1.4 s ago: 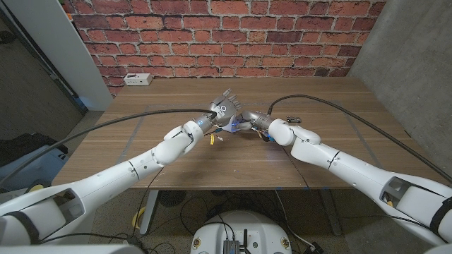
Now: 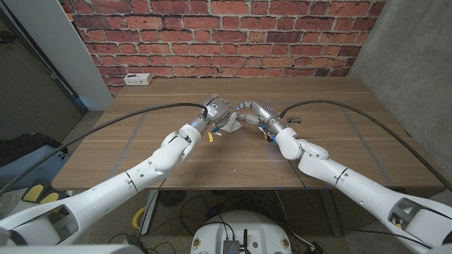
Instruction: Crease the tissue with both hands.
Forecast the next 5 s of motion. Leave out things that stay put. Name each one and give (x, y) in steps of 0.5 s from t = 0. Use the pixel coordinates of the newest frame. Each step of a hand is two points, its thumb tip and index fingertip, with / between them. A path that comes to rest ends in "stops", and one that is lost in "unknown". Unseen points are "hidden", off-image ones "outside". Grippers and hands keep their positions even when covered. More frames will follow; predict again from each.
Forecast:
left robot hand: (230, 114)/(232, 109) (230, 118)/(231, 114) (230, 122)/(231, 118) (230, 126)/(231, 122) (230, 128)/(231, 124) (229, 129)/(231, 125) (228, 127)/(230, 123) (227, 127)/(228, 124) (226, 127)/(227, 124) (225, 122)/(227, 119) (224, 115)/(225, 112)

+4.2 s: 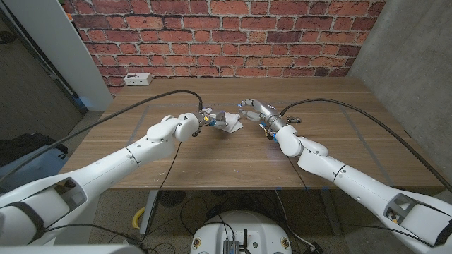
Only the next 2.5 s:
left robot hand: (226, 126)/(227, 123) (225, 119)/(226, 116) (223, 112)/(225, 109) (215, 107)/(219, 103) (208, 102)/(209, 96) (196, 98)/(198, 91)
right robot hand: (239, 111)/(239, 106) (241, 109)/(239, 104) (243, 108)/(239, 103) (245, 105)/(240, 100) (246, 98)/(241, 93) (249, 97)/(245, 88)

